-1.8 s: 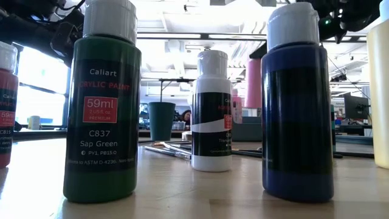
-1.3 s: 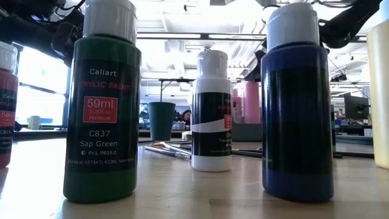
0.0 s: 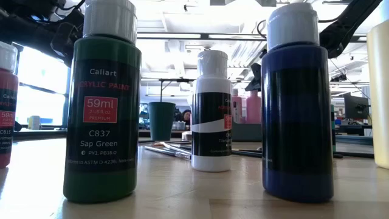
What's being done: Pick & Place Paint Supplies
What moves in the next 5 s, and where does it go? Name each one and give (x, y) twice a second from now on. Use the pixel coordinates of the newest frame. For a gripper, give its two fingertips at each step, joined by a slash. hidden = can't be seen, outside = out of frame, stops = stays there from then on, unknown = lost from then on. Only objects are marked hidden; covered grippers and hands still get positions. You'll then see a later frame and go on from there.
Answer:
robot's right gripper: (246, 90)/(251, 91) (246, 88)/(251, 89) (250, 66)/(257, 69) (259, 18)/(255, 29) (260, 17)/(254, 29) (259, 17)/(254, 29) (259, 17)/(254, 29) (260, 18)/(255, 30) stops

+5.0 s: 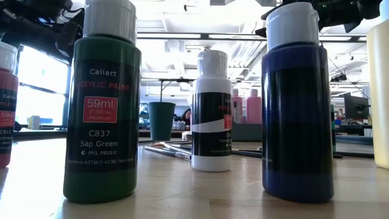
robot's right gripper: (260, 18)/(255, 32) (260, 18)/(255, 32) (258, 23)/(255, 36) (263, 11)/(256, 27) outside outside outside/(291, 8) outside/(308, 14) outside outside outside/(380, 2)

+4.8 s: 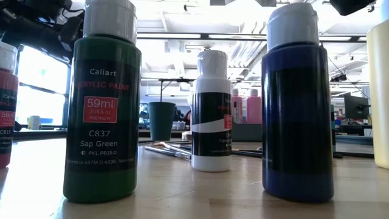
yellow paint bottle: (384, 88) (384, 88) (384, 88) (384, 87) (385, 87) (340, 67) (294, 48) (248, 28) (245, 52) (243, 76) (240, 97)
robot's right gripper: outside outside/(375, 14) outside/(370, 27) outside/(380, 20) outside/(375, 21) outside outside outside/(249, 5) (250, 33)/(250, 36) (242, 65)/(243, 67) (232, 76)/(233, 78)

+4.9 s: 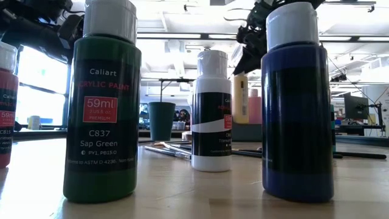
yellow paint bottle: (241, 96) (239, 102) (237, 108) (236, 112) stops
robot's left gripper: (119, 63)/(119, 53) (116, 69)/(116, 59) (116, 69)/(116, 59) (116, 69)/(116, 59) (116, 69)/(116, 59) (116, 71)/(116, 61) (117, 68)/(117, 57) (117, 68)/(116, 58) (117, 68)/(116, 59) (118, 67)/(116, 61) (124, 50)/(125, 47)
robot's right gripper: (234, 75)/(235, 77) (230, 79)/(231, 81) (226, 94)/(227, 96) (233, 89)/(234, 90) (239, 64)/(241, 63) outside/(251, 5) outside/(264, 13) (271, 7)/(263, 21) (255, 35)/(255, 47) (251, 48)/(259, 54) (265, 51)/(278, 57)

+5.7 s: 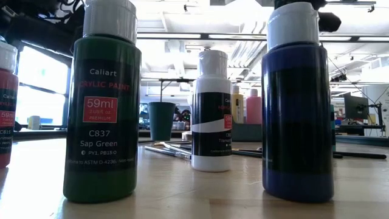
robot's left gripper: (124, 52)/(125, 49) (123, 53)/(124, 50) (123, 54)/(124, 51) (122, 58)/(123, 55) (120, 61)/(121, 58) stops
robot's right gripper: (270, 38)/(285, 49) (276, 39)/(290, 49) (280, 39)/(289, 48) (302, 34)/(302, 47) (310, 69)/(309, 78) (315, 85)/(315, 92) (317, 94)/(317, 102) (317, 100)/(317, 107) (316, 101)/(317, 105) (315, 101)/(315, 105) (294, 90)/(297, 94)

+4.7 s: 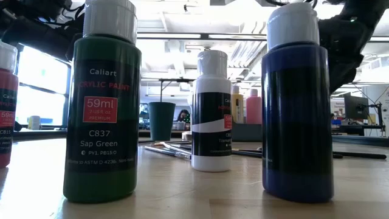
small teal paint bottle: hidden hidden hidden (260, 71) (255, 86) (252, 106) (252, 117) stops
robot's right gripper: (308, 102)/(310, 106) (284, 76)/(287, 80) (266, 63)/(271, 67) (261, 62)/(266, 65) (251, 80)/(257, 82) (249, 100)/(255, 101) (249, 109)/(255, 110) (247, 110)/(254, 111) (246, 97)/(253, 98) (248, 71)/(254, 74) (269, 93)/(269, 93)

